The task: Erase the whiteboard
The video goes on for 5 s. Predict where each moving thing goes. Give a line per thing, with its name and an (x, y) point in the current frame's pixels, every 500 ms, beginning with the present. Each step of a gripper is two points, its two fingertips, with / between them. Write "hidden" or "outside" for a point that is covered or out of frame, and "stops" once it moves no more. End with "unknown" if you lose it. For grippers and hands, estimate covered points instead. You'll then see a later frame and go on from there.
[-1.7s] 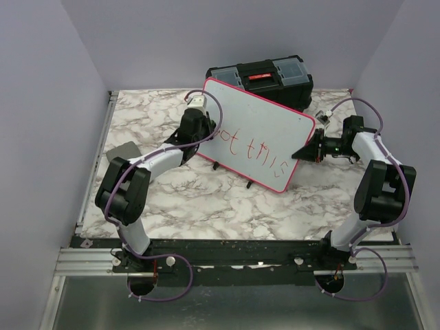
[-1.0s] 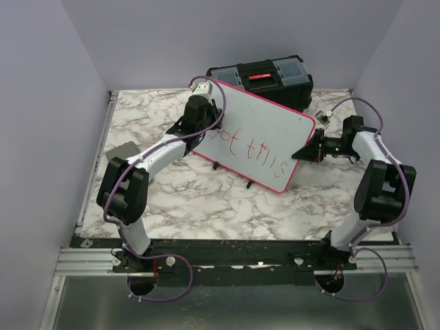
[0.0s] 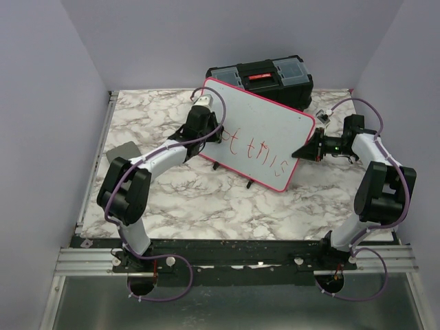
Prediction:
green and black eraser: (219, 134) (215, 133) (214, 131) (213, 130) (217, 135) (216, 133) (216, 138) (214, 134) (216, 138) (217, 142) (211, 140)
robot's left gripper: (218, 130)/(220, 130) (215, 128)/(217, 128) (220, 132)/(222, 132) (213, 128)/(214, 127) (218, 133)/(220, 133) (219, 127)/(220, 127) (216, 136)/(217, 136) (218, 132)/(219, 132) (209, 145)/(210, 144) (219, 138)/(221, 138) (207, 144)/(208, 144)

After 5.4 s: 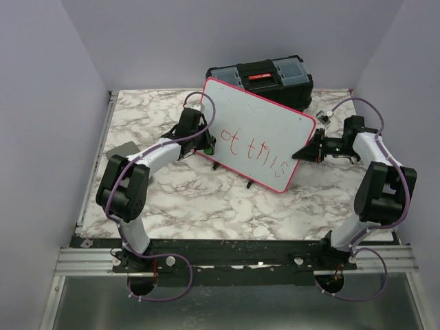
green and black eraser: (210, 145) (206, 135) (214, 140) (222, 131) (219, 142) (217, 134) (221, 135) (226, 140) (224, 140) (222, 141) (220, 143)
robot's left gripper: (211, 143)/(213, 143) (207, 133)/(209, 132) (216, 143)/(217, 142) (224, 128)/(225, 128) (221, 143)/(223, 142) (214, 127)/(216, 127) (228, 135)/(230, 134) (226, 143)/(228, 143) (219, 136)/(220, 136) (220, 148)/(222, 148) (226, 129)/(228, 129)

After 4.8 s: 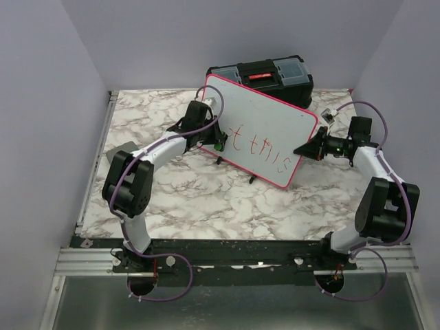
green and black eraser: (221, 142) (220, 145) (226, 134) (225, 143) (223, 135) (227, 132) (230, 133) (230, 135) (226, 144) (234, 128) (231, 142)
robot's left gripper: (223, 140)/(224, 140) (224, 146)/(226, 146) (225, 123)/(226, 123) (229, 149)/(230, 149) (224, 126)/(225, 126) (229, 129)/(231, 129) (231, 133)/(232, 133) (230, 133)/(231, 133) (227, 141)/(229, 141) (234, 125)/(236, 125) (231, 140)/(233, 140)

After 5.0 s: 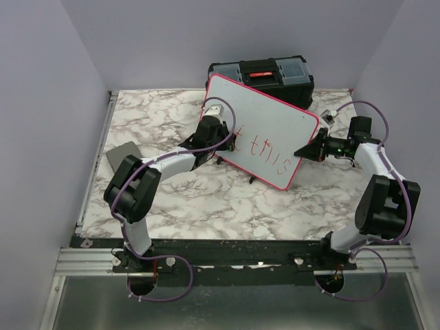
green and black eraser: (231, 142) (231, 129) (238, 138) (241, 135) (241, 148) (234, 146) (235, 134) (237, 147) (239, 155) (230, 129) (241, 154)
robot's left gripper: (231, 140)/(233, 140) (232, 126)/(234, 126) (239, 136)/(241, 136) (242, 132)/(244, 132) (245, 139)/(246, 139) (233, 143)/(235, 143) (236, 126)/(238, 126) (240, 150)/(241, 150) (239, 151)/(241, 151) (231, 126)/(233, 126) (243, 152)/(245, 152)

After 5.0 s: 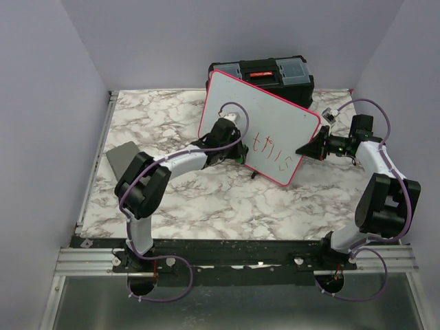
green and black eraser: (241, 154) (239, 159) (239, 134) (245, 112) (241, 131) (241, 132) (246, 118) (248, 122) (235, 129) (230, 129) (235, 133)
robot's left gripper: (243, 152)/(245, 152) (238, 148)/(240, 148) (240, 131)/(242, 131) (246, 109)/(248, 109) (241, 129)/(243, 129) (242, 129)/(244, 129) (246, 115)/(247, 114) (249, 120)/(250, 119) (235, 127)/(236, 126) (231, 127)/(232, 127) (237, 132)/(238, 131)

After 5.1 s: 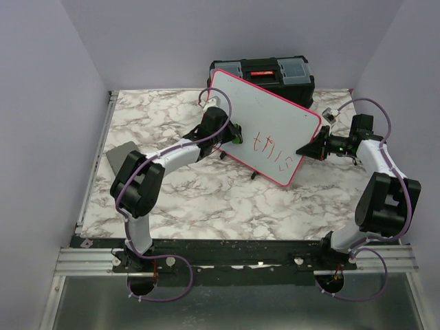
green and black eraser: (236, 134) (231, 131) (235, 134) (235, 130) (239, 127) (243, 125) (245, 128) (245, 141) (247, 141) (250, 140) (252, 138)
robot's left gripper: (236, 131)/(237, 131) (232, 130)/(234, 129) (237, 135)/(238, 134) (236, 129)/(238, 128) (240, 141)/(242, 141) (240, 117)/(241, 117) (248, 125)/(249, 125) (247, 139)/(249, 140) (249, 140)/(251, 140) (250, 138)/(252, 138) (254, 136)/(256, 136)

